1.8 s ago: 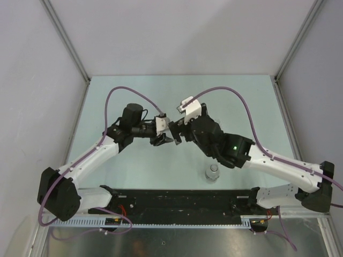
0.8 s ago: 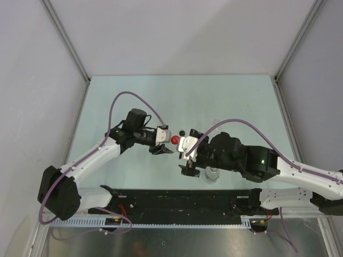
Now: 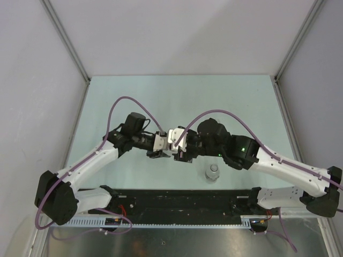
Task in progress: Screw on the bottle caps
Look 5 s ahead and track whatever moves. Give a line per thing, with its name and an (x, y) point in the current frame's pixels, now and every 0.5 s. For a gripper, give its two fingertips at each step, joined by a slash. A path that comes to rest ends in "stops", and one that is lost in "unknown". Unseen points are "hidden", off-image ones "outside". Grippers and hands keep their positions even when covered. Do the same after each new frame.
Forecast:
clear bottle with red label: hidden hidden hidden hidden hidden hidden (162, 131) (160, 140) (159, 145) (159, 146) hidden
red bottle cap: hidden hidden hidden hidden (176, 123) (177, 125) (177, 129) (173, 146) hidden hidden hidden
robot's left gripper: (172, 147)/(171, 156) (172, 147)/(170, 157) (171, 144)/(170, 153) (167, 133)/(168, 142) (167, 128)/(169, 137) (167, 124)/(170, 132) (172, 127)/(173, 137) (171, 141)/(170, 150) (171, 145)/(169, 155) stops
robot's right gripper: (173, 153)/(175, 138) (172, 153)/(173, 142) (171, 147)/(174, 140) (170, 130)/(176, 128) (173, 123)/(179, 125) (173, 120)/(189, 124) (168, 138)/(187, 125) (179, 164)/(187, 142) (179, 161)/(183, 141) (175, 157)/(176, 144) (173, 157)/(175, 144)

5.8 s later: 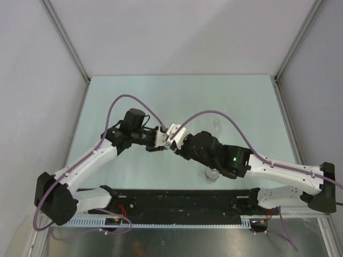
clear bottle with red label: hidden hidden (182, 117) (190, 111) (184, 124) (182, 126) (201, 119) (239, 105) (273, 94) (267, 108) (261, 116)
red bottle cap: hidden hidden (197, 110) (204, 98) (195, 111) (192, 109) hidden hidden hidden hidden hidden
robot's left gripper: (170, 139)/(169, 149) (173, 129)/(174, 138) (186, 114)/(188, 123) (187, 109)/(192, 118) (182, 124)/(187, 132) (182, 125)/(187, 132) (175, 120)/(187, 137) (163, 117)/(178, 131) (158, 117)/(175, 128) (158, 120)/(175, 130) (156, 123)/(173, 132)
robot's right gripper: (173, 144)/(176, 139) (179, 127)/(185, 126) (199, 108)/(204, 111) (203, 99)/(207, 100) (194, 100)/(213, 101) (184, 110)/(197, 109) (187, 109)/(193, 108) (226, 84)/(233, 84) (286, 78)/(293, 81) (272, 97)/(279, 98) (262, 101)/(268, 101)

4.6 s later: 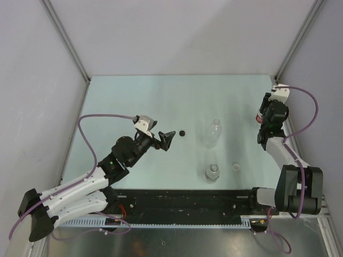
clear bottle with red label: (264, 113) (259, 117) (259, 118) (260, 120) stops
robot's left gripper: (158, 122)/(174, 131) (155, 124)/(172, 132) (155, 124)/(172, 132) (154, 124)/(171, 132) (154, 124)/(171, 133) (154, 124)/(171, 133) (156, 128)/(172, 135) (157, 138)/(173, 144) (152, 143)/(168, 147) (162, 128)/(178, 128) (175, 131)/(187, 133)
robot's right gripper: (269, 99)/(275, 100) (260, 103)/(266, 103) (259, 104)/(265, 104) (261, 107)/(268, 107) (261, 106)/(276, 108) (267, 97)/(287, 104) (247, 98)/(264, 102) (206, 127)/(224, 121) (205, 126)/(225, 120) (213, 122)/(234, 118) (223, 120)/(245, 119)

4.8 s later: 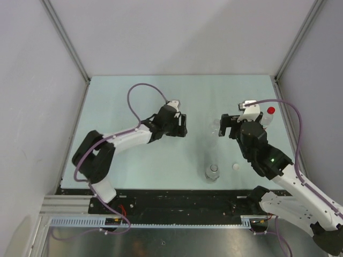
black bottle cap: hidden hidden hidden hidden hidden hidden (186, 142) (180, 156) (182, 155) stops
robot's left gripper: (173, 130)/(186, 131) (178, 132)/(188, 134) (181, 133)/(188, 136) (180, 133)/(187, 135) (182, 133)/(187, 134) (182, 128)/(186, 130) (186, 138)/(187, 142) (180, 154)/(179, 160) (183, 152)/(182, 158) stops
robot's right gripper: (222, 120)/(244, 119) (225, 120)/(246, 119) (226, 121)/(248, 120) (226, 121)/(248, 120) (226, 121)/(248, 120) (229, 122)/(251, 123) (231, 133)/(250, 132) (217, 150)/(234, 144) (211, 172)/(227, 167) (206, 174)/(225, 167) (203, 166)/(216, 162)

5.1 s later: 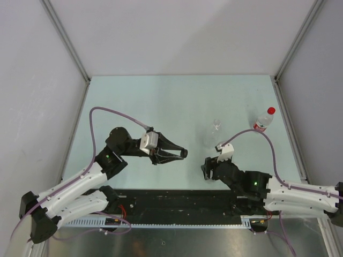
black bottle cap: (184, 153) (177, 150) (170, 143) (164, 138) (160, 135) (159, 135) (158, 135) (156, 134) (154, 132) (151, 129) (156, 125)
short clear bottle: (211, 169) (200, 154) (180, 144) (171, 140) stops
robot's left gripper: (184, 150)/(184, 157) (176, 148)/(178, 153) (168, 142)/(170, 146) (159, 135)/(163, 137) (157, 135)/(161, 137) (157, 135)/(161, 137) (157, 134)/(161, 137) (154, 133)/(158, 136) (153, 132)/(157, 135) (149, 129)/(153, 130) (152, 119)/(157, 119)
robot's right gripper: (202, 166)/(215, 162) (192, 153)/(202, 149) (165, 137)/(173, 131) (160, 141)/(169, 132) (160, 143)/(171, 131) (165, 149)/(175, 136) (164, 150)/(174, 136) (164, 149)/(172, 136) (163, 148)/(170, 136) (162, 148)/(168, 138) (159, 155)/(164, 143)

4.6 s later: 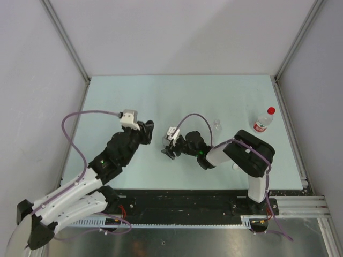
black bottle cap: (150, 124) (159, 125) (166, 127) (168, 131) (169, 135) (171, 139) (171, 138) (172, 137) (173, 144) (173, 158) (174, 159)
short clear bottle: (168, 141) (170, 141) (172, 142) (175, 143) (179, 146) (183, 149) (189, 148) (195, 146) (195, 152) (189, 165) (188, 167)
robot's left gripper: (148, 124)/(153, 124) (154, 121)/(159, 121) (164, 126)/(168, 127) (166, 132)/(170, 133) (169, 135)/(173, 137) (169, 139)/(173, 141) (166, 124)/(170, 126) (169, 86)/(173, 92) (168, 146)/(168, 153) (174, 155)/(173, 161) (175, 158)/(174, 164)
robot's right gripper: (162, 150)/(167, 140) (160, 155)/(164, 143) (166, 153)/(170, 142) (169, 155)/(173, 144) (176, 158)/(179, 146) (184, 160)/(187, 148) (181, 157)/(186, 145) (192, 149)/(200, 136) (191, 163)/(197, 149) (188, 175)/(190, 161) (188, 177)/(189, 163)

